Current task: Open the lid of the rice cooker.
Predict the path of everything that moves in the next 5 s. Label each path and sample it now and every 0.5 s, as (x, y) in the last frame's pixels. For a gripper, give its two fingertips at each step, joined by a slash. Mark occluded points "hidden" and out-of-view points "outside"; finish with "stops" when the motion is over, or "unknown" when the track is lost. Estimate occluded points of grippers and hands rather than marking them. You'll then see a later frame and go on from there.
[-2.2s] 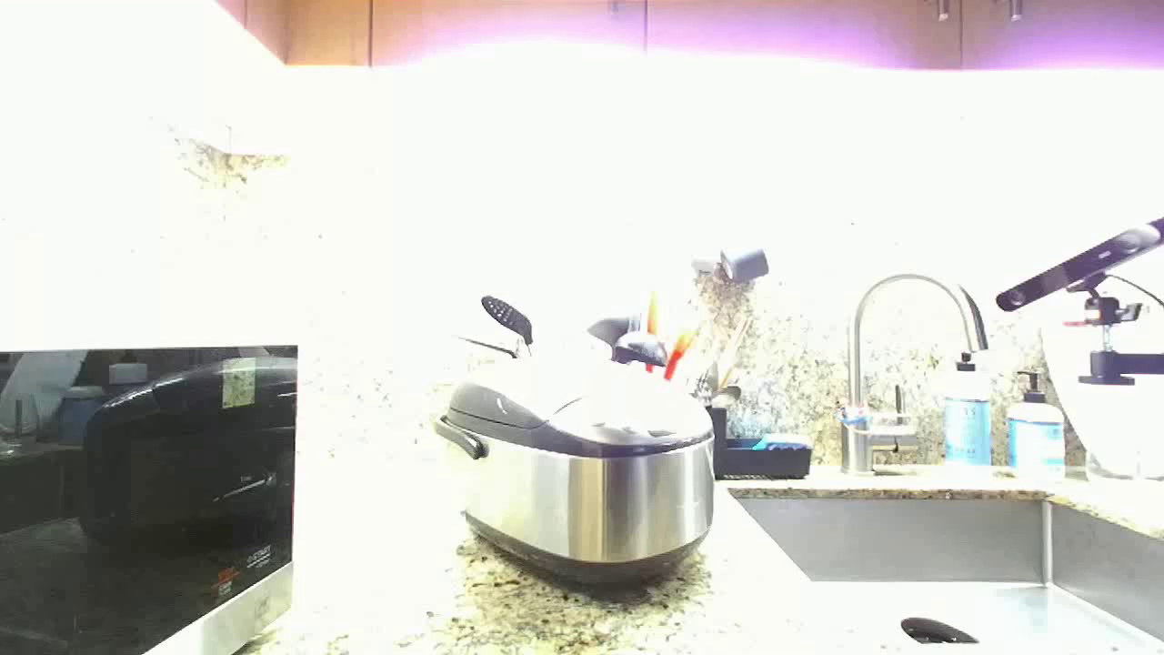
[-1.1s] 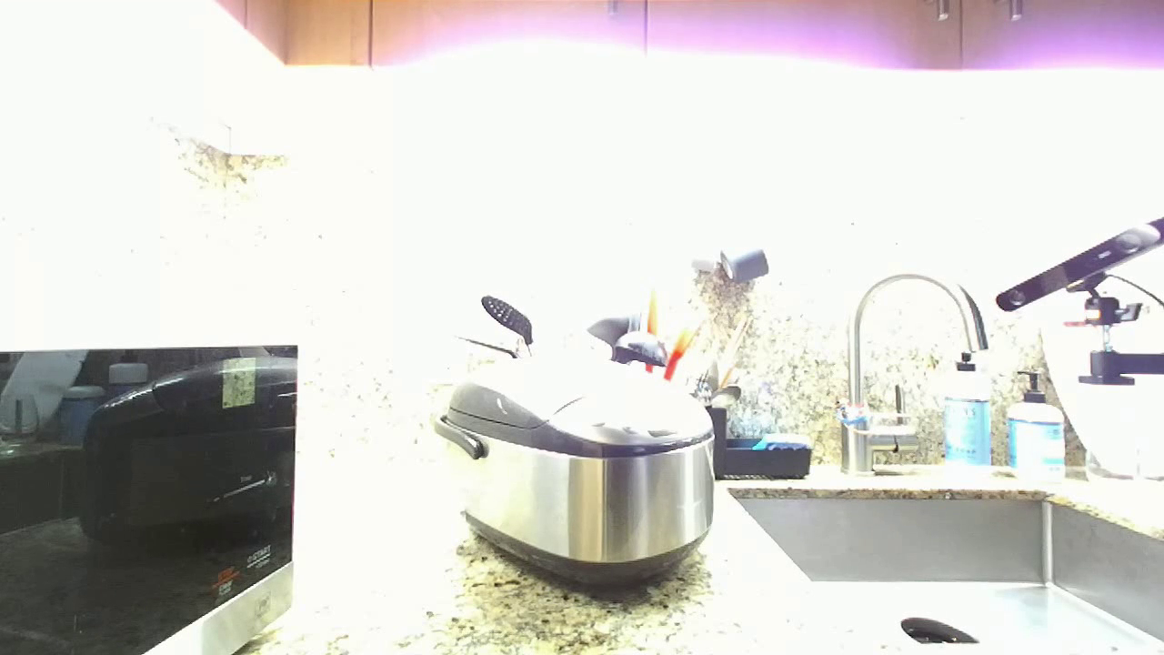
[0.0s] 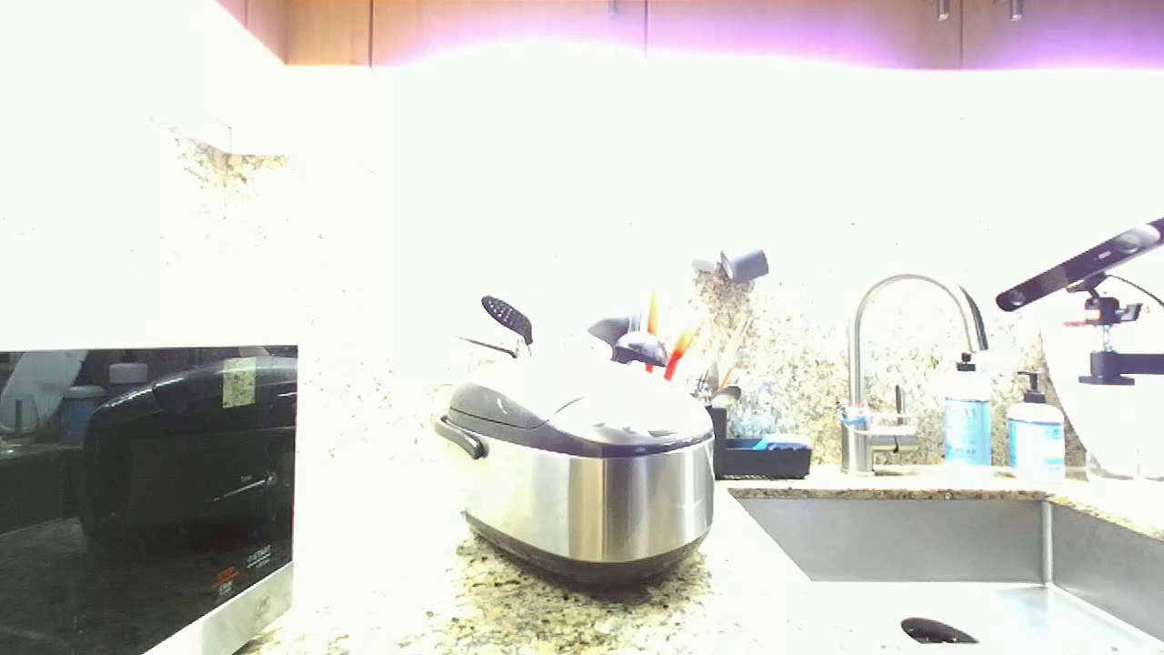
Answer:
gripper: outside (838, 89)/(797, 59) (824, 97)/(806, 84) (818, 97)/(808, 89) (761, 132)/(761, 132) (714, 204)/(713, 204) (692, 260)/(691, 260) (680, 299)/(679, 299) (669, 312)/(668, 312) (665, 329)/(664, 329) (650, 343)/(649, 343)

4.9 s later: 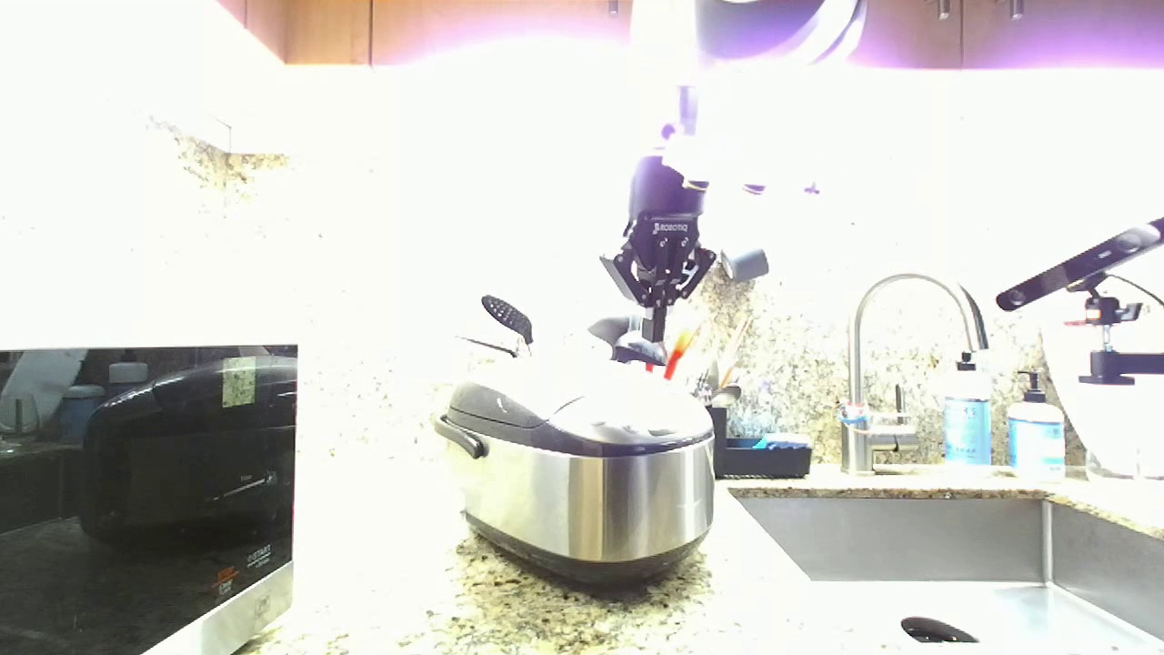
rice cooker lid: (555, 389) (555, 389) (555, 389) (555, 388) (555, 386) (554, 359) (549, 324) stops
gripper: (654, 342)/(654, 342) (634, 351)/(633, 351) (619, 363)/(619, 363) (619, 369)/(619, 369) (620, 370)/(619, 371) (615, 318)/(614, 318) (606, 207)/(606, 207) (649, 192)/(648, 192) (727, 261)/(726, 261) (783, 277)/(782, 277) (804, 227)/(804, 227)

